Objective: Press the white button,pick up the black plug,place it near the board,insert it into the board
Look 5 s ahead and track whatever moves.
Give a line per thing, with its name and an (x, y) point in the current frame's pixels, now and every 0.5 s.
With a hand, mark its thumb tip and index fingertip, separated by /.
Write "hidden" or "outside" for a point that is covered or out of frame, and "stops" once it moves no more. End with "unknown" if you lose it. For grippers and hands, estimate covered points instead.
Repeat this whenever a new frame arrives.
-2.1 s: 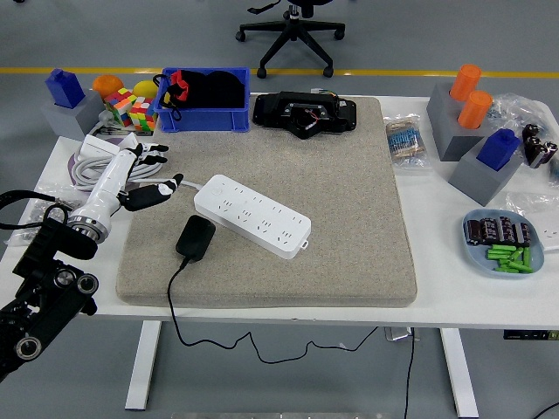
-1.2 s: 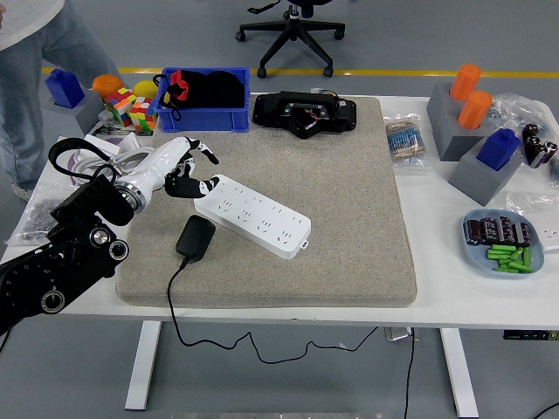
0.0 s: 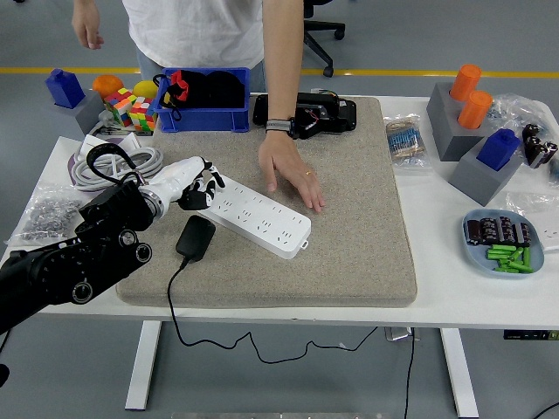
black and white robot hand: (212, 182)/(223, 187) (213, 188)/(223, 193) (211, 187)/(221, 192) (207, 185)/(217, 190) (209, 184)/(220, 189) (204, 169)/(215, 168) (197, 185)/(203, 166) (205, 234)/(191, 188) (217, 243)/(190, 197) (212, 255)/(184, 206) (208, 256)/(183, 212)
human hand on the left: (101, 41)/(94, 48) (135, 40)/(129, 48) (142, 44)/(137, 51) (145, 44)/(140, 51) (146, 45)/(141, 52) (145, 53)/(140, 60) (135, 67)/(128, 77) (117, 83)/(99, 95) stops
human hand on the right: (272, 189)/(310, 207) (267, 197)/(307, 218) (266, 197)/(303, 217) (265, 197)/(302, 217) (265, 198)/(303, 217) (265, 196)/(303, 218) (263, 194)/(305, 218) (256, 190)/(304, 215) stops

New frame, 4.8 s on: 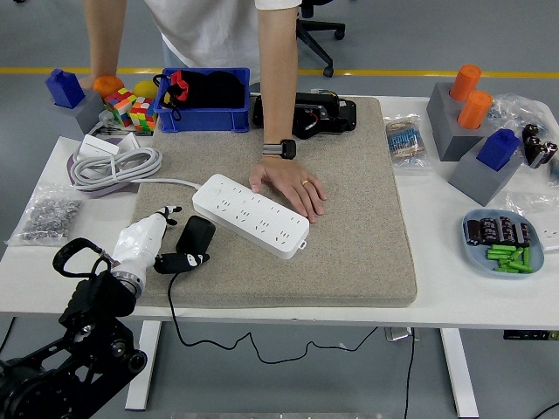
black plug adapter: (196, 237) (195, 237) (196, 235) (202, 224) (208, 210) (215, 200) (214, 199) (213, 203) (210, 206) stops
black and white robot hand: (208, 257)/(180, 209) (208, 256)/(189, 216) (209, 250)/(190, 216) (215, 240)/(195, 204) (221, 227)/(202, 190) (227, 217)/(212, 179) (225, 215)/(212, 178) (224, 217)/(211, 181) (221, 221)/(208, 184) stops

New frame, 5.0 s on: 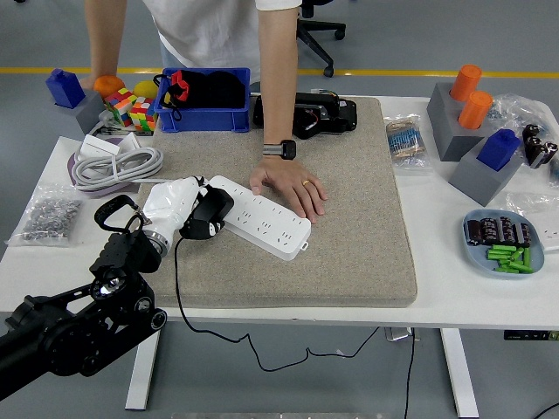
black and white robot hand: (222, 223)/(209, 187) (220, 222)/(207, 185) (219, 223)/(206, 187) (218, 224)/(205, 189) (223, 223)/(210, 188) (223, 224)/(211, 189) (222, 224)/(212, 189) (219, 225)/(210, 189) (217, 226)/(209, 190) (219, 228)/(210, 191) (222, 236)/(212, 189)
human hand on the left: (115, 86)/(94, 96) (115, 86)/(94, 96) (115, 86)/(94, 96) (114, 84)/(94, 94) (153, 63)/(150, 72) (195, 171)/(184, 182) (193, 173)/(182, 183) (194, 171)/(184, 182) stops
human hand on the right: (257, 194)/(303, 217) (256, 194)/(300, 218) (258, 195)/(302, 219) (259, 196)/(304, 220) (259, 196)/(304, 220) (261, 196)/(305, 221) (261, 197)/(304, 221) (262, 199)/(298, 221) (263, 196)/(296, 220) (260, 195)/(289, 215) (260, 196)/(289, 215)

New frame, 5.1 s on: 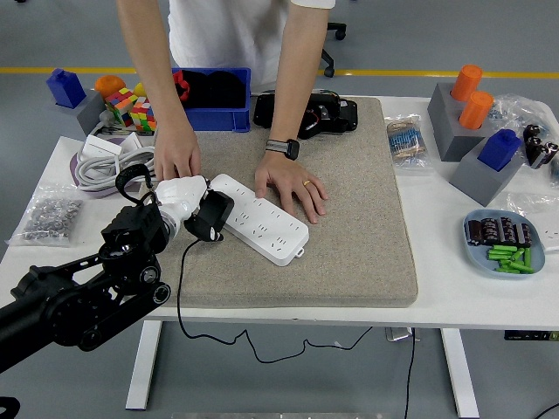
black and white robot hand: (222, 237)/(212, 189) (225, 234)/(218, 184) (227, 235)/(215, 182) (226, 234)/(213, 181) (228, 233)/(214, 180) (231, 230)/(213, 176) (233, 230)/(214, 176) (228, 227)/(208, 176) (219, 220)/(201, 170) (212, 205)/(186, 156) (212, 196)/(185, 157)
human hand on the left: (197, 172)/(187, 182) (197, 172)/(187, 182) (198, 169)/(188, 179) (202, 150)/(192, 173) (207, 146)/(197, 173) (214, 124)/(203, 153) (213, 133)/(198, 164) (216, 137)/(201, 170) (225, 113)/(215, 142) (232, 27)/(233, 39) (218, 24)/(214, 36)
human hand on the right: (260, 196)/(290, 215) (260, 198)/(302, 222) (260, 198)/(297, 220) (260, 198)/(294, 220) stops

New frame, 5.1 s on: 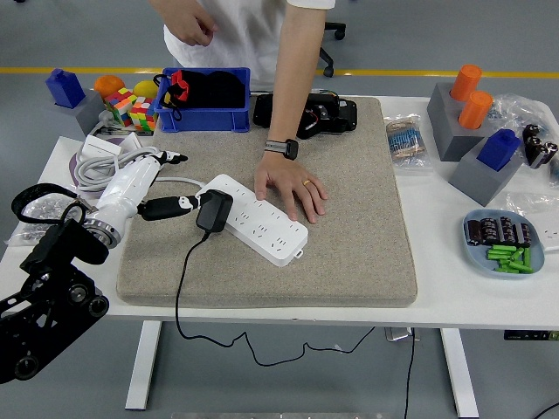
black and white robot hand: (212, 195)/(186, 158) (211, 210)/(192, 180) (221, 223)/(205, 188) (234, 226)/(210, 191) (243, 225)/(218, 191) (252, 222)/(230, 187) (239, 203)/(224, 170) (188, 149)/(164, 116) (107, 122)/(75, 99) (72, 111)/(35, 92) (77, 119)/(41, 100)
human hand on the left: (215, 29)/(208, 43) (183, 64)/(172, 72) (171, 70)/(160, 80) (170, 72)/(159, 82) (172, 72)/(160, 83) (174, 72)/(161, 84) (163, 64)/(160, 73) outside outside outside outside
human hand on the right: (260, 198)/(293, 219) (260, 198)/(293, 219) (260, 198)/(293, 219) (260, 198)/(293, 220) (261, 198)/(294, 220) (261, 198)/(294, 220) (261, 198)/(294, 220) (205, 47)/(214, 62) outside outside outside

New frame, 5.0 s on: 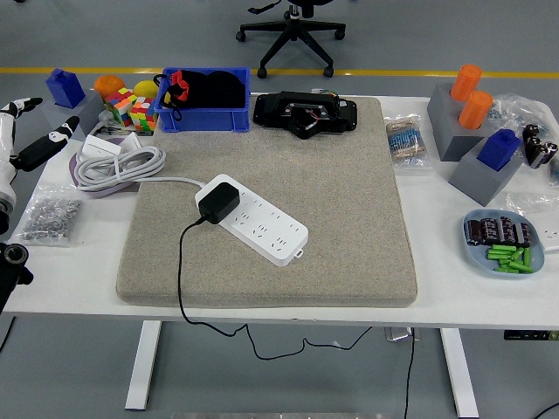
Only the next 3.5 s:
black and white robot hand: (77, 119)/(41, 100) (66, 117)/(30, 99) (60, 114)/(24, 97) (59, 124)/(24, 108) (57, 129)/(23, 114) (56, 134)/(21, 119) (59, 134)/(25, 117) (61, 136)/(29, 119)

